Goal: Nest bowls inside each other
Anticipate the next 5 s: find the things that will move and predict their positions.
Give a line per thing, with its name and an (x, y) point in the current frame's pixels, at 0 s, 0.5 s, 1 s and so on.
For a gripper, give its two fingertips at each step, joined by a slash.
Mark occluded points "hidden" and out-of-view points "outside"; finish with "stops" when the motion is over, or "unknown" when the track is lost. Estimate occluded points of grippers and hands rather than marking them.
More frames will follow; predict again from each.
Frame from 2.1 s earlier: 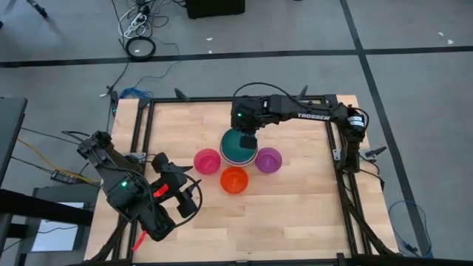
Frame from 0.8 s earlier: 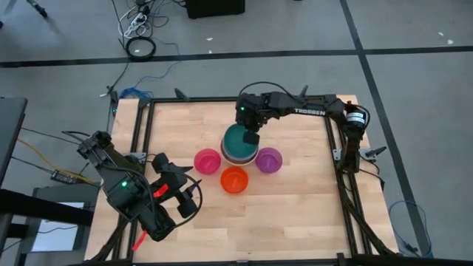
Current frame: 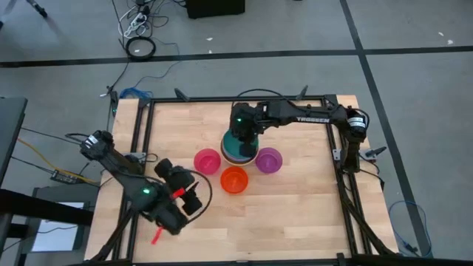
pink bowl: (207, 161) (207, 161) (207, 161) (207, 161) (207, 161) (207, 161) (207, 161) (207, 161) (209, 158) (226, 143) (239, 140)
robot's left gripper: (190, 172)/(198, 182) (204, 173)/(209, 184) (209, 158)/(212, 168) (211, 162)/(213, 173) (210, 169)/(212, 179) (213, 171)/(215, 182) (209, 174)/(210, 184) (207, 176)/(207, 180) (206, 173)/(206, 173) (230, 153)/(231, 153) (239, 152)/(240, 154)
robot's right gripper: (238, 140)/(238, 140) (249, 145)/(249, 144) (293, 158)/(293, 157) (318, 170)/(318, 168) (320, 164)/(320, 163) (321, 158)/(321, 157) stops

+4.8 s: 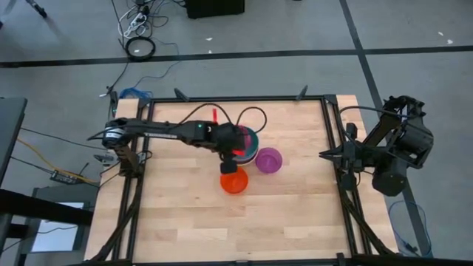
orange bowl: (234, 180) (234, 180) (234, 180) (234, 179) (234, 179) (238, 160) (241, 141) (242, 136) (242, 140) stops
robot's left gripper: (239, 151)/(239, 151) (239, 149)/(240, 156) (229, 184)/(228, 193) (234, 192)/(233, 201) (232, 190)/(231, 195) (234, 187)/(234, 187) (243, 154)/(243, 154) (243, 146)/(243, 151) (236, 142)/(237, 151) (224, 126)/(227, 136) (186, 120)/(193, 131)
robot's right gripper: (320, 156)/(320, 155) (320, 155)/(320, 154) (320, 155)/(320, 154) (320, 156)/(320, 155) (320, 156)/(320, 155) (320, 156)/(320, 155) (319, 156)/(319, 155) (319, 157)/(319, 156) (319, 158)/(319, 157) (307, 171)/(307, 169) (283, 172)/(284, 167)

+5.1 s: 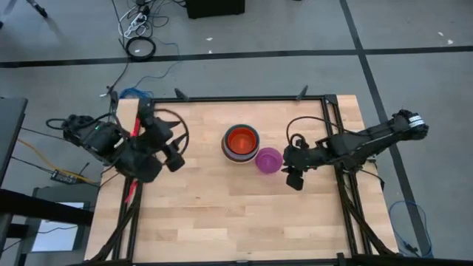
purple bowl: (268, 160) (268, 160) (270, 160) (265, 158) (246, 145) stops
robot's left gripper: (182, 122)/(189, 132) (178, 126)/(186, 136) (178, 127)/(185, 138) (179, 128)/(186, 139) (179, 130)/(186, 140) (178, 136)/(185, 146) (181, 141)/(188, 151) (173, 142)/(179, 151) (162, 134)/(167, 142) (165, 137)/(170, 144) (169, 140)/(174, 146)
robot's right gripper: (282, 171)/(284, 166) (272, 177)/(272, 173) (270, 177)/(271, 175) (265, 171)/(265, 171) (242, 159)/(242, 159) (245, 152)/(245, 152) (246, 154)/(247, 145) (256, 146)/(256, 146) (315, 125)/(315, 125) (312, 136)/(312, 136) (301, 141)/(301, 141)

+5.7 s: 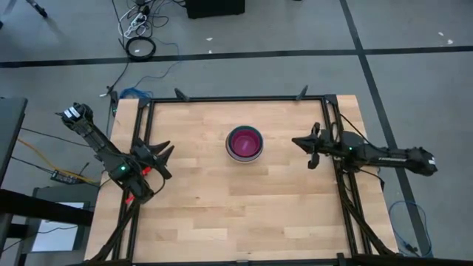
robot's left gripper: (170, 142)/(174, 146) (171, 142)/(175, 147) (171, 140)/(173, 143) (175, 138)/(178, 140) (181, 139)/(182, 140) (166, 124)/(166, 125) (165, 128)/(165, 128) (182, 136)/(182, 136) (186, 135)/(186, 135) stops
robot's right gripper: (292, 140)/(292, 140) (287, 133)/(287, 133) stops

